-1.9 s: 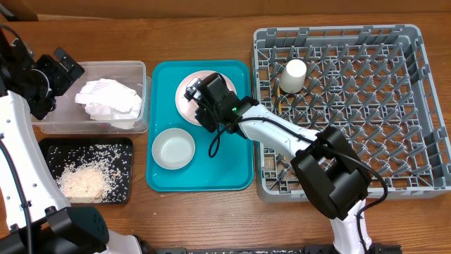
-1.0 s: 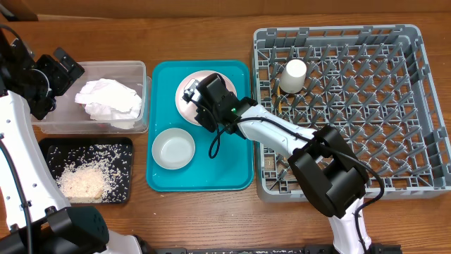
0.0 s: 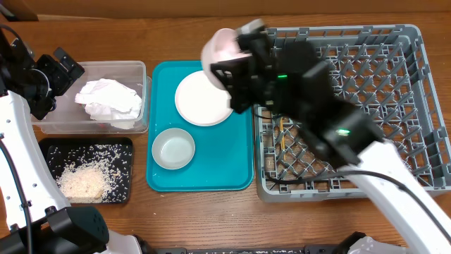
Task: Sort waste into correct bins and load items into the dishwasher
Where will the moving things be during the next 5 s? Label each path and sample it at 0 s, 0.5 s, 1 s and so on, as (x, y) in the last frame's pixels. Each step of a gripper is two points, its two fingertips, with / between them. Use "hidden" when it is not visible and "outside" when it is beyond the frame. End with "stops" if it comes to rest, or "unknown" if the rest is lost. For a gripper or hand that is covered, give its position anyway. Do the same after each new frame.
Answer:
pink bowl: (223, 58) (257, 73) (280, 82) (283, 83) (287, 85) (278, 96) (271, 97) (266, 101) (277, 110) (282, 111) (283, 111)
robot's right gripper: (220, 66)/(220, 66) (284, 60)/(284, 60) (278, 74)/(278, 74) (277, 77)/(277, 77) (290, 74)/(290, 74) (277, 85)/(277, 85) (273, 85)/(273, 85) (270, 88)/(270, 88) (288, 95)/(289, 96) (300, 85)/(301, 88) (280, 89)/(284, 91)

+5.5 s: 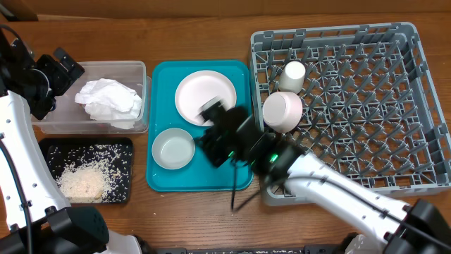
grey bowl: (173, 148) (173, 148) (173, 148) (173, 148) (173, 149) (183, 145) (198, 145) (216, 122) (256, 146) (280, 163) (287, 162)
robot's right gripper: (192, 143)/(201, 135) (172, 179)/(179, 164) (176, 174)/(181, 160) (176, 174)/(181, 160) (178, 175)/(183, 161) (184, 167)/(186, 162) (189, 164)/(189, 163) (202, 139)/(202, 139) (266, 144)/(267, 144) (276, 155)/(277, 155) (288, 155)/(288, 155)

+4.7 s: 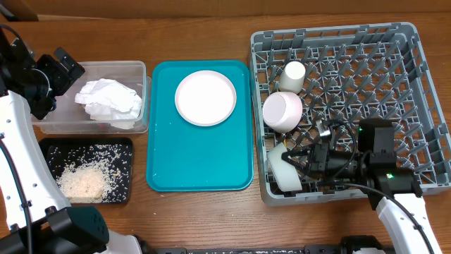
grey bowl: (284, 167) (290, 158) (290, 164) (287, 169) (283, 169) (282, 169) (282, 163) (282, 161) (283, 165) (283, 165) (288, 166)
robot's right gripper: (282, 157)/(282, 157) (294, 149)/(294, 149) (294, 153)/(294, 153) (293, 156)/(293, 157) (292, 151)/(292, 151) (284, 157)/(284, 157) (290, 148)/(291, 149) (297, 145)/(299, 146) (311, 133)/(311, 133) (273, 167)/(273, 167) (286, 166)/(286, 166)

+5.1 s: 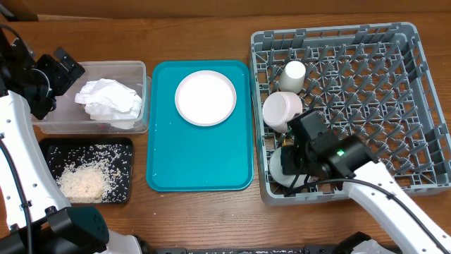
pink plate: (206, 98) (206, 98) (206, 98) (207, 100) (213, 114) (218, 126) (218, 126) (218, 126) (199, 140) (195, 143) (195, 144)
robot's right gripper: (289, 159)/(289, 159) (267, 121)/(268, 121) (204, 94)/(217, 88) (201, 121)/(211, 115) (191, 142)/(200, 136) (184, 127)/(195, 120) (207, 106)/(219, 100) (201, 131)/(202, 131) (170, 160)/(172, 159) (194, 125)/(201, 120) (215, 125)/(223, 121)

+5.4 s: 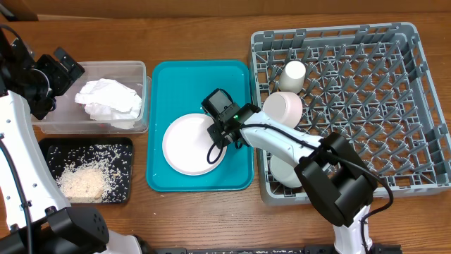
pink plate: (195, 144) (194, 147) (197, 118) (268, 76) (362, 62) (357, 81) (344, 85) (333, 81) (323, 75) (313, 75) (306, 77)
robot's right gripper: (219, 134)/(226, 130) (222, 135)/(223, 134) (216, 111)/(216, 111) (316, 53)/(316, 53) (394, 64)/(394, 64) (388, 76)/(388, 76) (373, 82)/(373, 82) (349, 76)/(349, 76) (318, 72)/(335, 72) (279, 75)/(297, 75) (266, 84)/(273, 83)

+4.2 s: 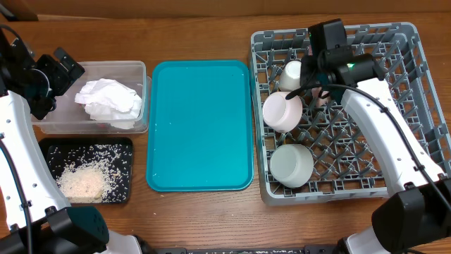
pink plate: (319, 73) (309, 76) (304, 78) (314, 76) (332, 73) stops
robot's right gripper: (306, 71)/(325, 71) (270, 78)/(288, 77) (259, 90)/(261, 90) (294, 90)/(295, 90) (335, 91)/(335, 91) (296, 90)/(304, 92) (256, 100)/(269, 98) (254, 101)/(266, 99) (257, 99)/(258, 99) (254, 97)/(260, 97) (239, 76)/(273, 70)

